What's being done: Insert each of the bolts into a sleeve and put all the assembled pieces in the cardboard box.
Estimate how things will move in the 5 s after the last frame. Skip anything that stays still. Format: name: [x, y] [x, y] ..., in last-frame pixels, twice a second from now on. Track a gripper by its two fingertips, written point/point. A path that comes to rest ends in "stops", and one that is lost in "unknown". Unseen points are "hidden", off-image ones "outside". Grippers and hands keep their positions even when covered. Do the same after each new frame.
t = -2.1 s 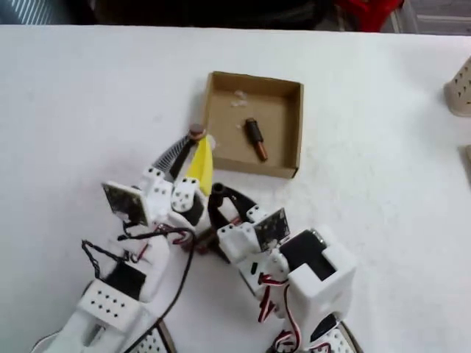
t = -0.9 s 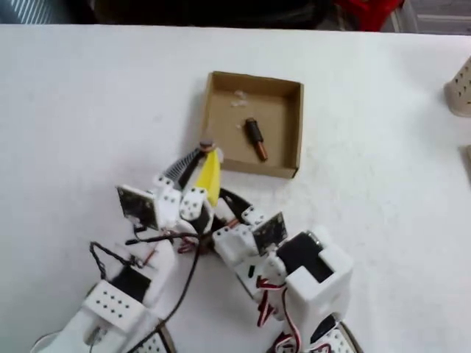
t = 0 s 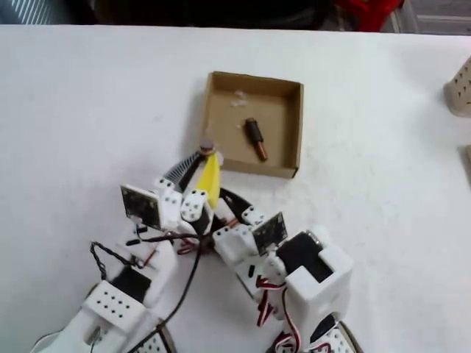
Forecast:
rusty bolt: [208, 154] [209, 156] [213, 155] [215, 157] [213, 166] [212, 179] [212, 185] [212, 186] [214, 190] hidden [217, 188]
left gripper: [201, 152]/[214, 153] [202, 154]/[216, 155] [208, 152]/[220, 154] [209, 154]/[222, 156] [205, 164]/[219, 166] [205, 176]/[219, 179] [205, 182]/[229, 190] [199, 182]/[246, 200] [181, 181]/[229, 192] [175, 170]/[217, 178] [159, 174]/[179, 176]

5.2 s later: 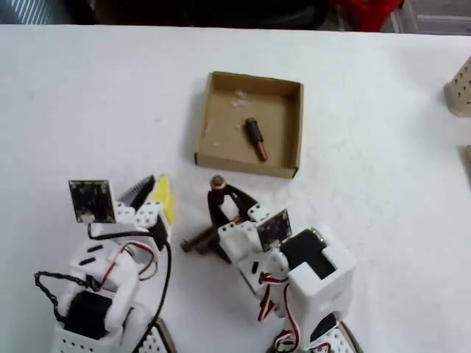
rusty bolt: [217, 188] [227, 181] [244, 170] [263, 169] [279, 166] [277, 159] [275, 152] [274, 143] [272, 137] stops
black sleeve: [217, 195] [227, 188] [243, 176] [262, 173] [278, 171] hidden hidden hidden hidden [266, 131] [266, 131]
left gripper: [153, 176]/[164, 175] [142, 200]/[153, 198] [135, 217]/[145, 215] [135, 221]/[145, 221] [135, 225]/[145, 225] stops
right gripper: [210, 193]/[226, 188] [219, 186]/[236, 181] [235, 173]/[252, 169] [255, 171]/[271, 167] [270, 167]/[286, 163] [267, 157]/[284, 154] [265, 148]/[281, 144] [263, 138]/[279, 133] [261, 131]/[277, 127] [260, 127]/[277, 123] [263, 121]/[282, 116]

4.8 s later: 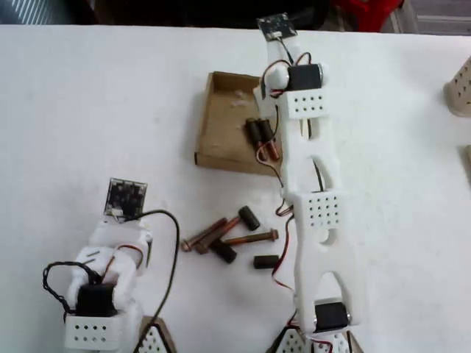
left gripper: [135, 228]/[145, 228] [135, 228]/[145, 228] [135, 228]/[145, 228] [135, 228]/[145, 228] [135, 228]/[145, 228] [135, 228]/[145, 228] [135, 228]/[145, 228] [135, 228]/[145, 228] [135, 227]/[144, 227] [120, 207]/[130, 205] [134, 211]/[146, 211]
right gripper: [262, 120]/[282, 115] [263, 122]/[283, 118] [254, 173]/[273, 166] [247, 215]/[264, 205] [243, 220]/[261, 210] [241, 223]/[259, 213] [242, 222]/[258, 212] [245, 218]/[259, 210] [260, 214]/[274, 208] [266, 215]/[280, 209] [266, 215]/[280, 210]

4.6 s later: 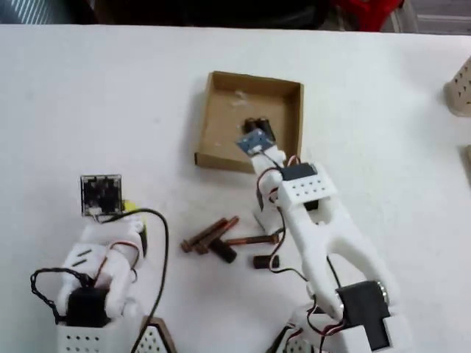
rusty bolt: [204, 235] [204, 235] [204, 235] [204, 235] [204, 235] [204, 235] [200, 219] [197, 196] stops
left gripper: [116, 201]/[127, 200] [139, 213]/[151, 214] [163, 221]/[176, 224] [188, 228]/[201, 233] [199, 232]/[211, 239] [199, 232]/[211, 241] [181, 217]/[194, 225] [165, 191]/[180, 195] [165, 190]/[184, 195] [171, 193]/[204, 200] [169, 187]/[201, 190]
right gripper: [266, 215]/[280, 210] [266, 215]/[280, 210] [269, 214]/[283, 208] [272, 212]/[287, 207] [286, 205]/[300, 201] stops

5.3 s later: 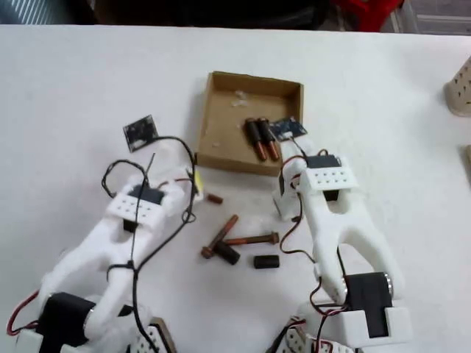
rusty bolt: [199, 193] [200, 193] [194, 197] [187, 198] [178, 196] [174, 195] [168, 192] [142, 176] [138, 168] stops
left gripper: [165, 184]/[199, 181] [169, 182]/[201, 182] [176, 187]/[196, 187] [176, 187]/[190, 187] [170, 185]/[183, 184] [165, 180]/[178, 178] [159, 174]/[171, 172] [133, 160]/[145, 158] [128, 155]/[140, 152] stops
right gripper: [286, 202]/[300, 199] [286, 202]/[300, 199] [286, 202]/[300, 199] [286, 202]/[300, 199] [286, 202]/[300, 199] [286, 202]/[300, 199] [283, 203]/[298, 199] [271, 208]/[286, 203] [266, 205]/[281, 200] [263, 198]/[280, 195] [262, 188]/[279, 187]

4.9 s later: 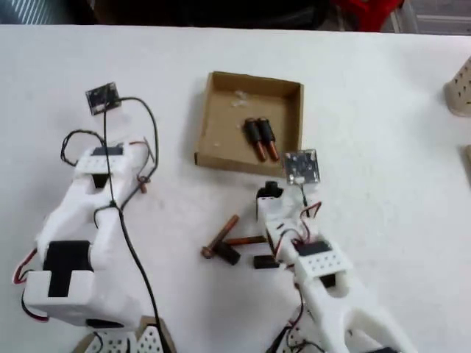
black sleeve: [271, 193] [270, 180] [272, 155] [270, 150] [269, 144] [254, 156] [230, 180] [216, 195] [215, 196] stops
rusty bolt: [138, 168] [138, 168] [138, 168] [138, 168] [138, 168] [138, 168] [138, 168] [143, 170] [155, 172] [167, 175] [166, 153]
left gripper: [128, 155]/[140, 153] [128, 155]/[140, 153] [128, 155]/[140, 153] [128, 155]/[140, 153] [128, 155]/[140, 153] [128, 155]/[140, 153] [128, 156]/[140, 153] [134, 158]/[145, 156] [148, 163]/[159, 162] [162, 168]/[172, 168] [160, 146]/[173, 147]
right gripper: [262, 191]/[280, 190] [262, 176]/[278, 175] [263, 152]/[281, 150] [262, 148]/[279, 145] [260, 144]/[277, 141] [246, 156]/[262, 152] [222, 180]/[238, 174] [208, 195]/[223, 188] [207, 197]/[223, 190] [207, 198]/[222, 191] [208, 201]/[223, 194]

